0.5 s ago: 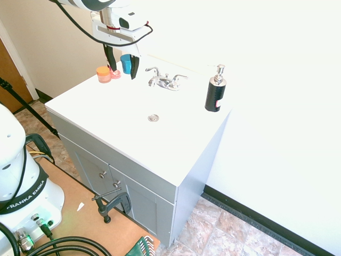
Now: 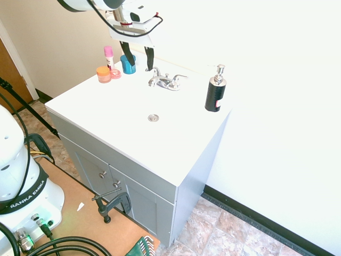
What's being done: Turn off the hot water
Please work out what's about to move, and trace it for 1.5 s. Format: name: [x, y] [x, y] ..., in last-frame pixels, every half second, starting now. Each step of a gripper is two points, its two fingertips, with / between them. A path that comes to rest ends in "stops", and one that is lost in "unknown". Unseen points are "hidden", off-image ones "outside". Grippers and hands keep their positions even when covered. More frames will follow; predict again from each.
robot gripper with black fingers: [133, 66]/[150, 70] [147, 69]/[162, 71] [150, 73]/[165, 75] [149, 70]/[164, 72]

